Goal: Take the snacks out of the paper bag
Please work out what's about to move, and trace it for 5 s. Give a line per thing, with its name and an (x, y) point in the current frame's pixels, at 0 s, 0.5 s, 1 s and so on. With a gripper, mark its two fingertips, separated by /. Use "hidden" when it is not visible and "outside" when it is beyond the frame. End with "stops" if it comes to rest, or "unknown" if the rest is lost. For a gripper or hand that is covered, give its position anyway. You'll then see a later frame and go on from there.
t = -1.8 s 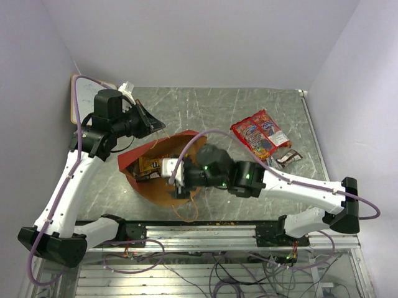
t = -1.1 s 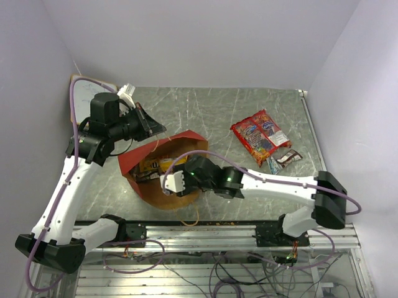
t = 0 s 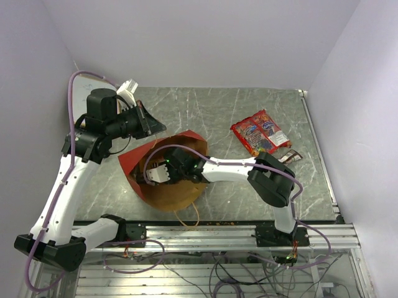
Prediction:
yellow snack packet with white label: hidden hidden (170, 156) (178, 134) (213, 99) (269, 130) (287, 152) hidden hidden hidden (287, 153)
robot's right gripper: (174, 170)/(172, 163) (174, 168)/(174, 166) (173, 175)/(173, 174) (180, 137)/(180, 136) (216, 91)/(217, 90) (291, 117)/(292, 117) (295, 148)/(296, 149) (288, 152)/(290, 154) (281, 132)/(290, 141) (225, 123)/(236, 122) (178, 141)/(184, 125)

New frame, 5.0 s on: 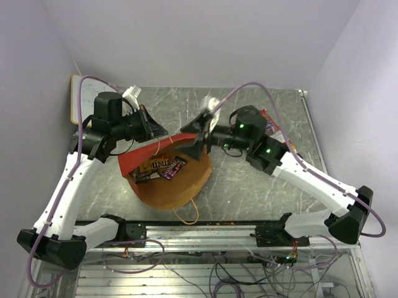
robot's right gripper: (174, 149)/(179, 131) (167, 188)/(165, 170) (170, 184)/(165, 170) (170, 183)/(165, 168) (167, 177)/(164, 167) (166, 175)/(165, 174) (167, 175)/(167, 174) (170, 176)/(167, 166) (171, 173)/(168, 161) (169, 168)/(168, 166) (169, 172)/(169, 170)

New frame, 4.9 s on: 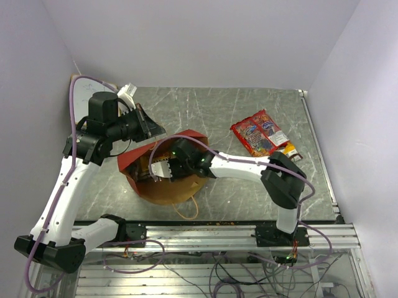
purple M&M's packet: hidden (172, 172) (192, 143) hidden (293, 156) (295, 165) (295, 167) (295, 165) (295, 165) hidden (295, 165)
robot's right gripper: (169, 171)/(169, 170) (174, 172)/(174, 170) (196, 145)/(196, 144) (257, 118)/(258, 118) (294, 150)/(294, 150) (302, 165)/(303, 165) (295, 162)/(298, 169) (296, 143)/(303, 153) (245, 119)/(256, 123) (193, 139)/(202, 130) (167, 184)/(166, 167)

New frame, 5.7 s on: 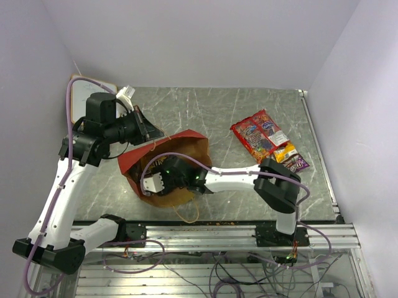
red paper bag: (166, 168) (165, 167) (164, 163) (175, 161) (185, 158) (178, 155) (171, 152) stops
yellow M&M's packet: (156, 162) hidden hidden hidden hidden hidden (183, 145) (210, 113) (259, 101) (290, 132) (288, 154)
dark brown snack packet: hidden hidden hidden hidden (173, 180) (170, 176) (167, 173) hidden hidden hidden hidden
robot's left gripper: (163, 134)/(163, 134) (166, 135)/(166, 135) (167, 136)/(167, 136) (165, 138)/(165, 138) (165, 135)/(165, 135) (166, 125)/(166, 125) (165, 125)/(165, 125) (165, 126)/(165, 126) (168, 130)/(168, 130) (171, 132)/(171, 132) (171, 132)/(171, 132)
robot's right gripper: (163, 179)/(160, 167) (164, 166)/(161, 154) (160, 160)/(159, 151) (163, 159)/(162, 155) (174, 160)/(174, 156) (183, 160)/(182, 156) (191, 147)/(192, 143) (216, 116)/(219, 112) (262, 109)/(266, 109) (288, 140)/(290, 143) (286, 161)/(288, 164)

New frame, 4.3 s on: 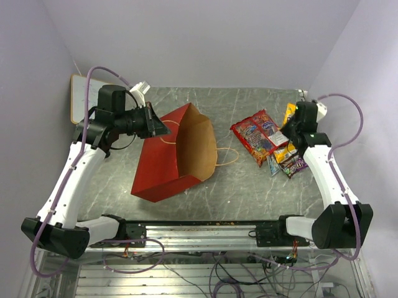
red paper bag: (174, 153) (174, 153) (172, 152) (171, 152) (169, 151) (160, 154) (152, 159) (156, 166) (163, 173) (164, 178) (162, 180)
yellow M&M's packet: (290, 118) (289, 153) (288, 156) (287, 158) stops
robot's left gripper: (171, 132)/(171, 132) (171, 132)/(171, 132) (171, 133)/(171, 133) (165, 130)/(165, 130) (156, 126)/(156, 126) (158, 117)/(158, 117) (170, 128)/(170, 128) (176, 150)/(176, 150) (176, 158)/(176, 158) (169, 161)/(169, 161) (165, 165)/(165, 165)
robot's right gripper: (285, 127)/(288, 130) (286, 157)/(288, 160) (286, 163)/(288, 166) (279, 147)/(289, 156) (225, 146)/(237, 146) (191, 155)/(200, 156) (164, 175)/(174, 173) (185, 185)/(195, 175) (210, 172)/(219, 155) (191, 199)/(187, 186) (175, 198)/(170, 185)

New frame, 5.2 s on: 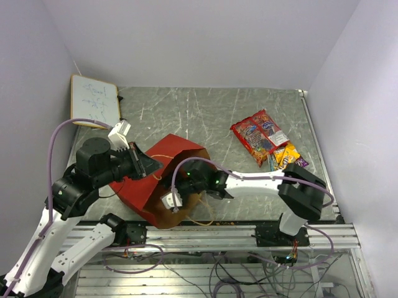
red paper bag: (161, 180) (158, 179) (157, 176) (156, 175) (156, 176) (157, 178) (152, 178) (152, 177) stops
dark brown snack packet: hidden hidden hidden hidden hidden hidden (164, 181) (188, 172) (218, 154) (250, 127) hidden
robot's left gripper: (163, 164)/(163, 164) (167, 155)/(167, 155) (170, 152)/(170, 152) (169, 154)/(169, 154) (163, 156)/(163, 156) (155, 160)/(155, 160) (151, 160)/(151, 160) (154, 157)/(154, 157) (155, 154)/(155, 154) (154, 154)/(154, 154) (152, 152)/(152, 152)
robot's right gripper: (164, 195)/(158, 184) (153, 193)/(147, 183) (146, 191)/(139, 180) (140, 183)/(138, 177) (144, 178)/(143, 177) (156, 176)/(156, 175) (169, 178)/(169, 177) (192, 175)/(192, 174) (226, 159)/(227, 159) (264, 137)/(264, 137) (279, 139)/(280, 140)

